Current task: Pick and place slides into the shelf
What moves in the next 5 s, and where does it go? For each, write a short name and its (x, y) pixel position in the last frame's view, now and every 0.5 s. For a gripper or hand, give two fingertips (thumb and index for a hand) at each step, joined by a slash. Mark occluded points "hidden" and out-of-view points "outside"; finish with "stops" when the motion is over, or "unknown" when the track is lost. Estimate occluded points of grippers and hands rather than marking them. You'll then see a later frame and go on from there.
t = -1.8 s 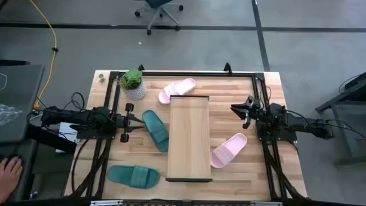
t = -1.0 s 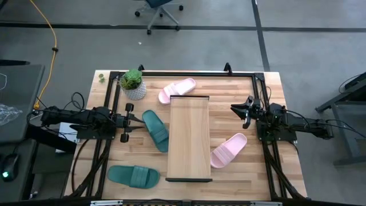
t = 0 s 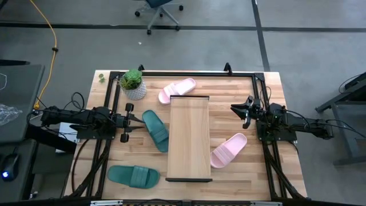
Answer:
robot's right gripper: (230, 108)/(231, 106) (230, 108)/(231, 106) (230, 108)/(231, 106) (231, 107)/(231, 105) (234, 102)/(233, 102) (242, 93)/(241, 93) (227, 103)/(227, 102) (227, 102)/(228, 101) (234, 118)/(235, 117) (234, 132)/(234, 132) (233, 138)/(234, 137)

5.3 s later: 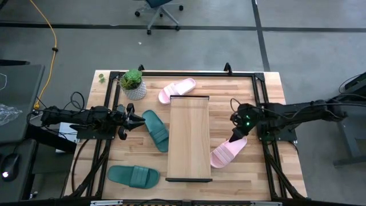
pink slide sandal: (228, 151) (228, 151) (228, 151) (228, 151) (228, 151) (228, 151) (231, 152) (235, 151) (238, 144) (241, 129) (232, 125)
robot's right gripper: (229, 142)/(231, 141) (229, 147)/(231, 145) (226, 151)/(228, 149) (225, 156)/(227, 154) (225, 155)/(226, 154) (226, 155)/(226, 155) (229, 155)/(229, 155) (234, 153)/(234, 153) (235, 146)/(235, 146) (239, 130)/(239, 130) (230, 125)/(230, 125)

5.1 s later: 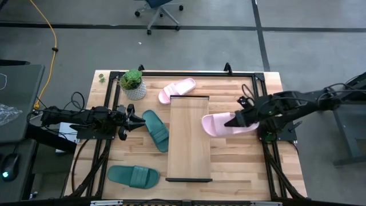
pink slide sandal: (230, 124) (216, 136) (204, 145) (194, 154) (192, 155) (190, 157) (188, 159) (187, 161) (186, 163) stops
robot's right gripper: (225, 126)/(225, 126) (210, 137)/(210, 137) (194, 150)/(194, 150) (188, 155)/(188, 155) (188, 155)/(188, 155) (184, 158)/(184, 158) (181, 161)/(181, 161) (181, 163)/(181, 163) (179, 161)/(179, 161) (179, 164)/(179, 164) (178, 165)/(178, 165)

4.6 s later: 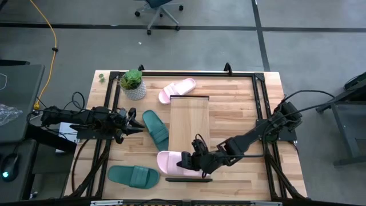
robot's right gripper: (178, 165)/(178, 165) (179, 166)/(179, 166) (178, 168)/(178, 168) (178, 169)/(178, 169) (179, 168)/(179, 168) (175, 169)/(175, 169) (174, 169)/(174, 169) (173, 169)/(175, 170) (173, 170)/(175, 170) stops

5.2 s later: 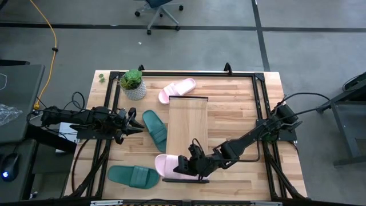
robot's left gripper: (144, 128)/(143, 131) (144, 128)/(143, 131) (144, 128)/(143, 131) (144, 128)/(143, 131) (144, 128)/(143, 131) (145, 124)/(144, 127) (146, 118)/(145, 120) (144, 107)/(144, 109) (145, 102)/(146, 104) (147, 99)/(148, 101) (149, 92)/(150, 94)
robot's right gripper: (174, 171)/(177, 172) (175, 171)/(178, 172) (177, 169)/(181, 170) (185, 161)/(189, 161) (193, 142)/(196, 142) (197, 129)/(200, 128) (212, 102)/(215, 100) (218, 80)/(221, 78) (205, 69)/(207, 68) (197, 70)/(198, 69) (202, 67)/(203, 68)

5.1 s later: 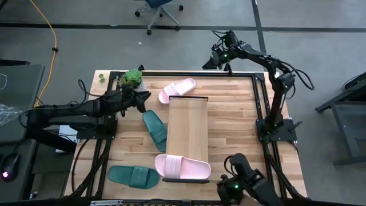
human hand on the right: (232, 204)/(240, 195) (230, 201)/(238, 193) (228, 198)/(236, 190) (227, 195)/(235, 188) (228, 194)/(236, 187) (229, 193)/(237, 185) (230, 191)/(237, 183) stops
robot's left gripper: (149, 92)/(151, 94) (149, 90)/(150, 91) (149, 90)/(150, 91) (150, 92)/(152, 93) (160, 95)/(162, 96) (163, 86)/(164, 86) (163, 91)/(165, 90) (166, 93)/(167, 92) stops
robot's right gripper: (202, 68)/(202, 69) (201, 71)/(202, 73) (203, 72)/(204, 75) (201, 74)/(202, 77) (201, 73)/(202, 77) (200, 68)/(200, 71) (202, 66)/(202, 68) stops

